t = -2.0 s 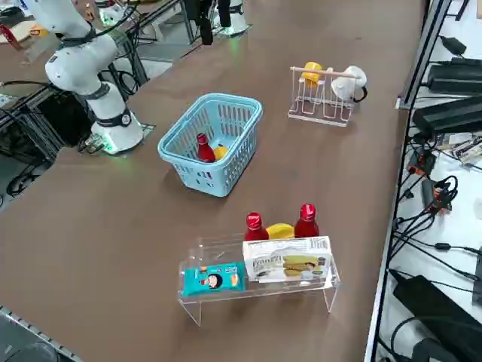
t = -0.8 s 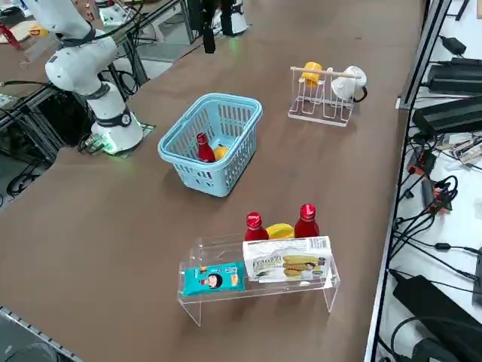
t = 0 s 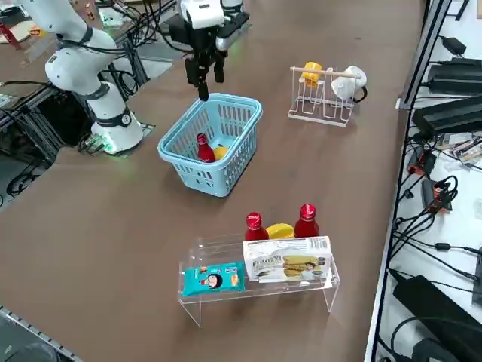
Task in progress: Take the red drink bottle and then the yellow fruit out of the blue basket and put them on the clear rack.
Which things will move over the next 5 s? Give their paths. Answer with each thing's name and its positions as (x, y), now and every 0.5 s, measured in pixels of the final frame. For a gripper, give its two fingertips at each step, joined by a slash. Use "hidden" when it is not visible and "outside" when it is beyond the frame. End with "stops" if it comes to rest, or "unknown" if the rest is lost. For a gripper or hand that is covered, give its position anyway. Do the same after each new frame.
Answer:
red cola bottle: (206, 157) (206, 157) (206, 157) (206, 157) (206, 157) (206, 157) (207, 156) (208, 151) (209, 134) (210, 118) (205, 162)
gripper: (205, 98)/(221, 81) (201, 125)/(217, 107) (199, 140)/(215, 123) (198, 149)/(213, 133) (198, 152)/(212, 137) (199, 152)/(210, 139) (200, 150)/(207, 142) (201, 141)/(208, 134) (203, 105)/(210, 98) (202, 97)/(208, 90) (205, 134)/(207, 127)

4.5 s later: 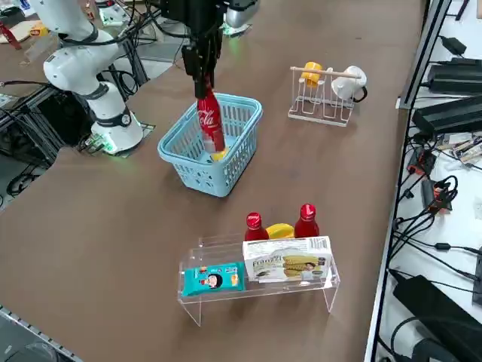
red cola bottle: (210, 118) (205, 162) (200, 205) (199, 231) (203, 237) (204, 240) (206, 242) stops
gripper: (202, 97)/(208, 90) (205, 134)/(207, 127) (195, 189)/(192, 179) (192, 218)/(188, 207) (196, 224)/(192, 213) (199, 228)/(194, 217) (202, 231)/(194, 215) (214, 223)/(201, 197) (222, 174)/(219, 146) (232, 124)/(240, 101) (230, 108)/(242, 90)

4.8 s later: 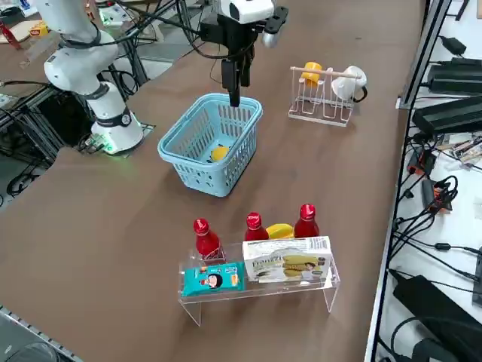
yellow lemon: (221, 155) (221, 155) (221, 155) (221, 155) (221, 155) (221, 155) (221, 155) (221, 155) (222, 155) (225, 142) (231, 116)
gripper: (235, 106)/(246, 86) (221, 120)/(234, 103) (215, 134)/(230, 118) (214, 149)/(229, 134) (212, 155)/(227, 141) (214, 159)/(229, 144) (216, 161)/(231, 146) (217, 165)/(232, 150) (218, 166)/(231, 152) (222, 158)/(236, 144) (226, 124)/(242, 111)

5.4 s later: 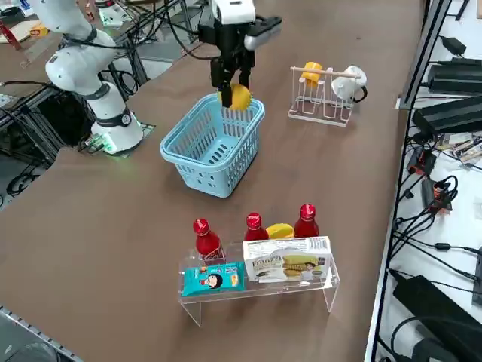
yellow lemon: (235, 97) (227, 126) (218, 156) (210, 185) (216, 193) (221, 201) (225, 209) (225, 217) (224, 224) (224, 231) (223, 233)
gripper: (227, 107)/(244, 94) (221, 127)/(237, 111) (199, 157)/(214, 138) (207, 199)/(218, 175) (217, 204)/(225, 180) (224, 213)/(228, 191) (227, 221)/(230, 201) (229, 229)/(227, 211) (230, 237)/(225, 219) (227, 242)/(224, 226) (226, 243)/(224, 227)

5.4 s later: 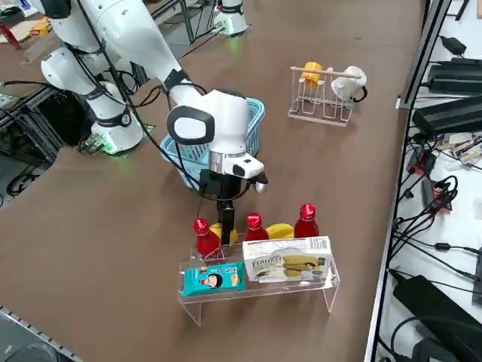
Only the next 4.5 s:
yellow lemon: (222, 235) (225, 238) (228, 242) stops
gripper: (226, 245)/(222, 230) (225, 245)/(222, 228) (225, 245)/(223, 228) (227, 223)/(229, 206) (234, 176)/(244, 158) (244, 128)/(259, 106) (239, 79)/(256, 58) (217, 53)/(236, 35) (211, 49)/(230, 32) (203, 49)/(222, 32)

